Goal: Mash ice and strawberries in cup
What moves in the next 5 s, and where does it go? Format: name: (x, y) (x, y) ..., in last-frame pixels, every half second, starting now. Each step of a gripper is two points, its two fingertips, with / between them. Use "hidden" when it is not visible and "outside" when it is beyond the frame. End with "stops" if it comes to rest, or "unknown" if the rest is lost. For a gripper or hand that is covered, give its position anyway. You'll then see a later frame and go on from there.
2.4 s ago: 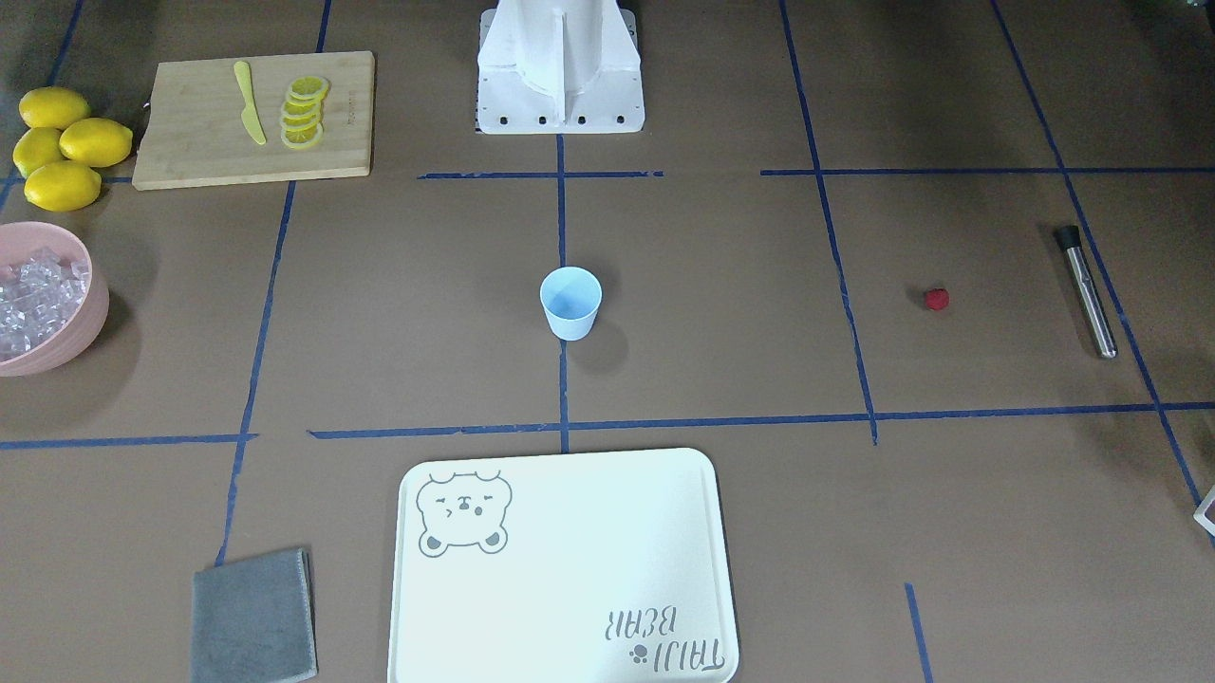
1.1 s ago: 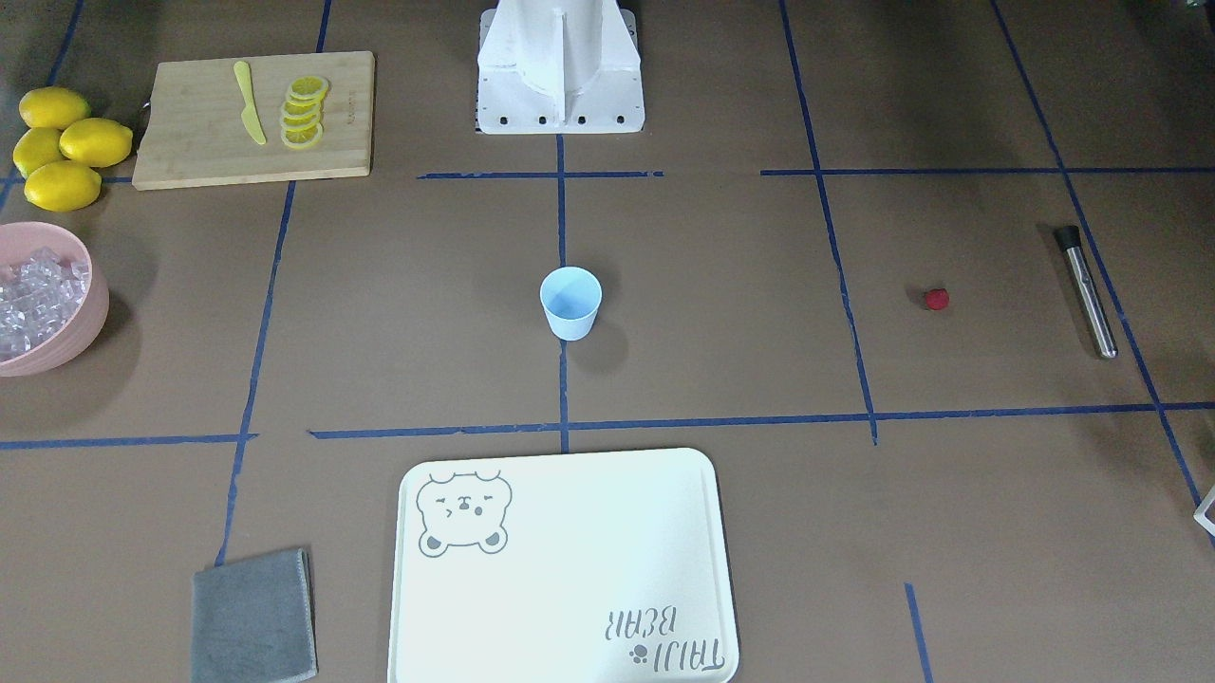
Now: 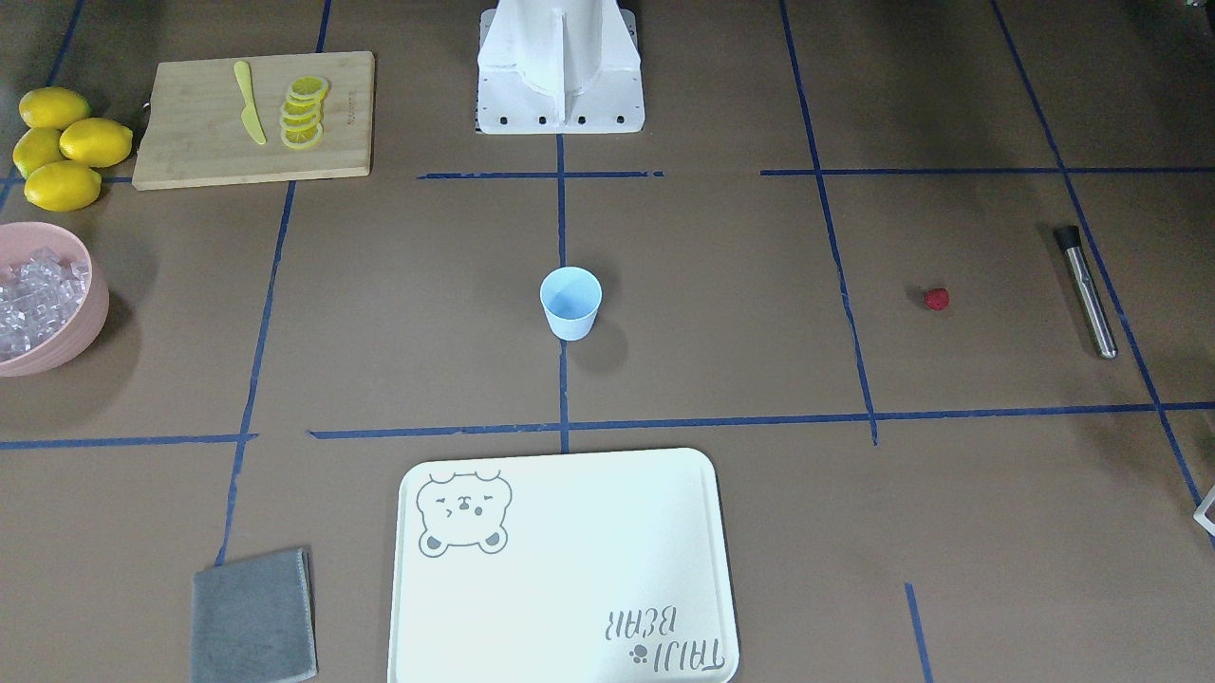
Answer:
clear ice cube: (51, 283) (51, 283) (51, 283) (51, 283) (51, 283) (51, 283) (51, 283) (50, 282) (64, 278) (154, 261) (243, 245)
robot's right gripper: outside outside (17, 255)/outside (49, 259)/outside (58, 266)/(4, 246) (63, 273)/(11, 254) (64, 284)/(16, 266) (60, 283)/(25, 269) (57, 282)/(42, 276) (81, 280)/(65, 275) (176, 262)/(159, 258)

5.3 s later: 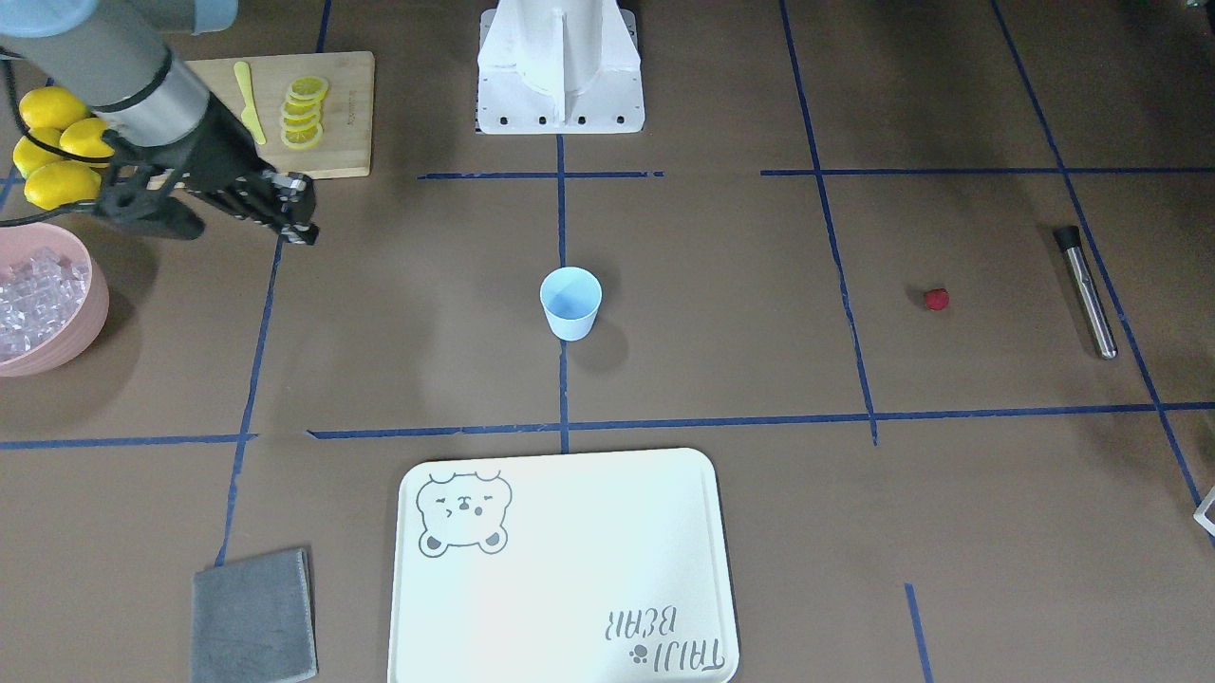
clear ice cube: (298, 235) (441, 257) (543, 279) (560, 303) (566, 313) stops
robot's left gripper: outside outside outside outside outside outside outside outside/(1210, 201) stops
robot's right gripper: (318, 238)/(301, 236) (490, 247)/(474, 246) (559, 278)/(544, 277) (575, 286)/(558, 283) (600, 286)/(547, 278) (480, 277)/(422, 264) (196, 237)/(127, 237) (33, 225)/outside (19, 235)/outside (20, 258)/outside (30, 261)/outside

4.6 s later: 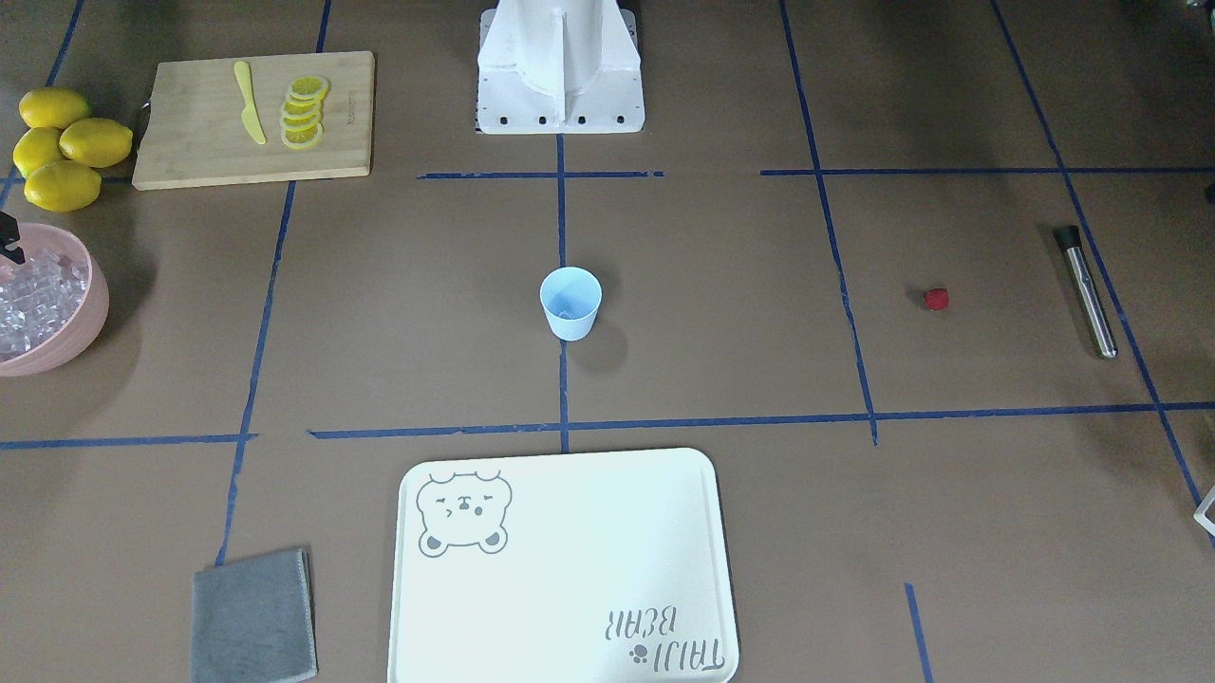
clear ice cube: (9, 290) (9, 290) (9, 290) (9, 290) (9, 289) (9, 271) (139, 251) (323, 230) (420, 246) (516, 262) (566, 277)
robot's right gripper: (22, 259)/outside (30, 262)/outside (32, 273)/outside (28, 279)/outside (14, 286)/outside (29, 255)/(10, 261) (121, 236)/(104, 240) (344, 227)/(328, 228) (528, 254)/(513, 252) (575, 264)/(560, 261) (580, 270)/(563, 267)

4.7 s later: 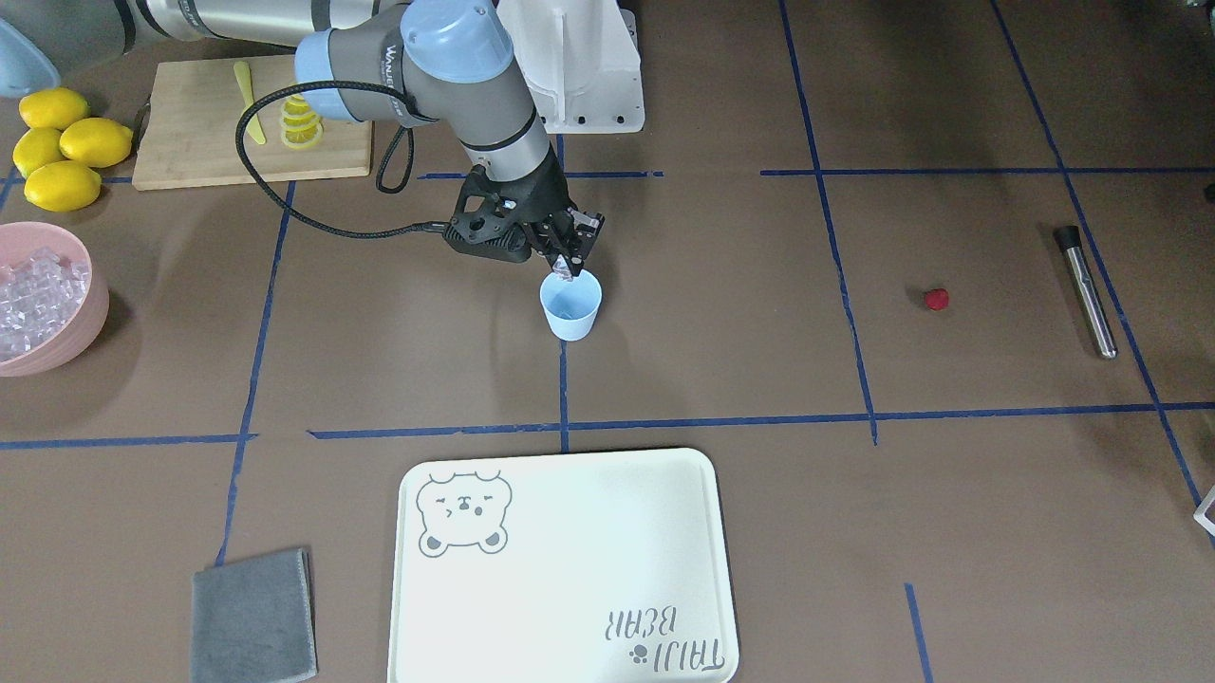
clear ice cube: (564, 269) (568, 284) (572, 298) (575, 309) stops
robot's right gripper: (578, 267)/(562, 264) (586, 271)/(556, 265) (563, 270)/(513, 260) (348, 244)/(283, 239) (119, 239)/(40, 251) (49, 252)/outside (45, 275)/outside (39, 297)/outside (40, 307)/outside (46, 308)/outside (53, 307)/outside

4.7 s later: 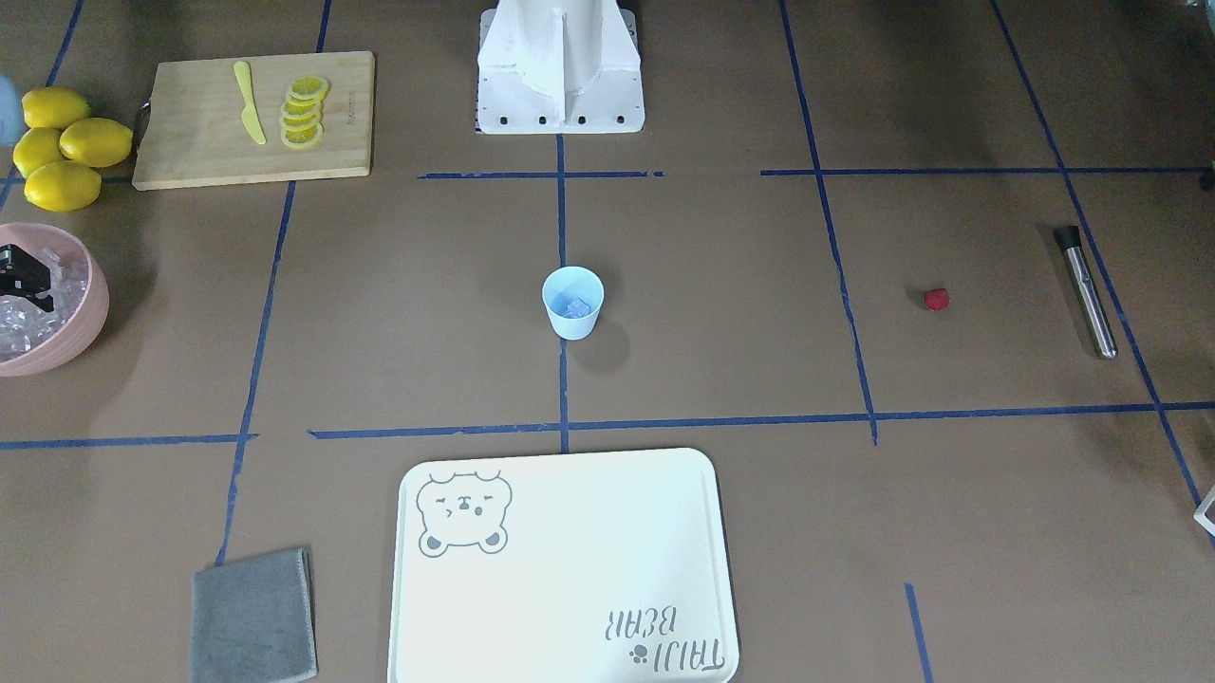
clear ice cube: (30, 311) (30, 306) (29, 301) (165, 283) (343, 260) (457, 266) (557, 277) (579, 295) stops
robot's left gripper: outside/(1203, 188) outside/(1203, 188) outside/(1203, 187) outside/(1201, 187) outside/(1200, 187) outside/(1200, 187) outside/(1200, 187) outside/(1200, 187) outside/(1200, 187) (1200, 222)/(1138, 209) (1065, 248)/(1009, 241)
robot's right gripper: (52, 307)/outside (46, 311)/outside (40, 304)/(21, 310) (130, 280)/(111, 284) (349, 259)/(332, 260) (529, 267)/(514, 265) (581, 277)/(566, 276) (593, 276)/(560, 273) (597, 272)/(533, 265) (426, 255)/(361, 247) (210, 233)/(138, 234)

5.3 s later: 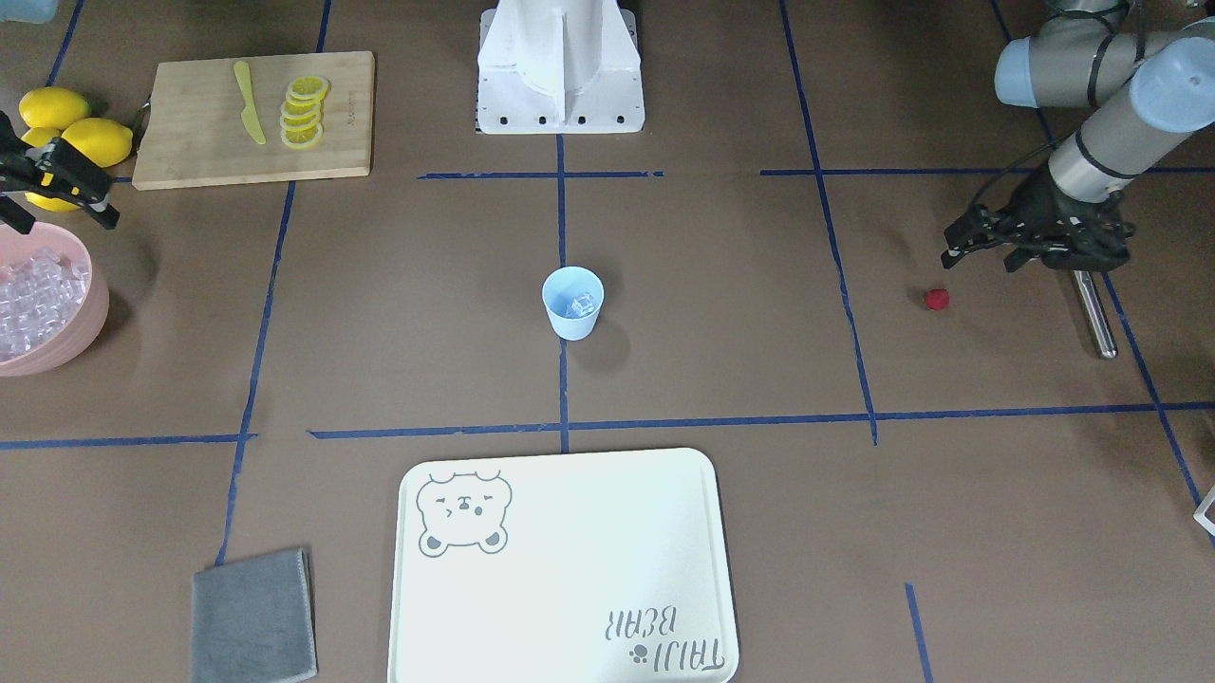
red strawberry: (936, 298) (936, 298) (936, 298) (936, 298) (936, 298) (936, 298) (894, 301) (752, 281) (592, 257) (575, 262) (573, 271)
robot's left gripper: (1002, 270)/(944, 266) (969, 292)/(910, 289) (966, 300)/(907, 299) (962, 300)/(903, 299) (958, 303)/(902, 302) (944, 306)/(909, 305) (900, 309)/(879, 308) (726, 281)/(706, 278) (586, 264)/(564, 259) (570, 270)/(548, 266) (574, 284)/(552, 280)
robot's right gripper: (113, 225)/(36, 230) (66, 218)/outside (63, 217)/outside (62, 218)/outside (63, 219)/outside (63, 219)/outside (63, 220)/outside stops

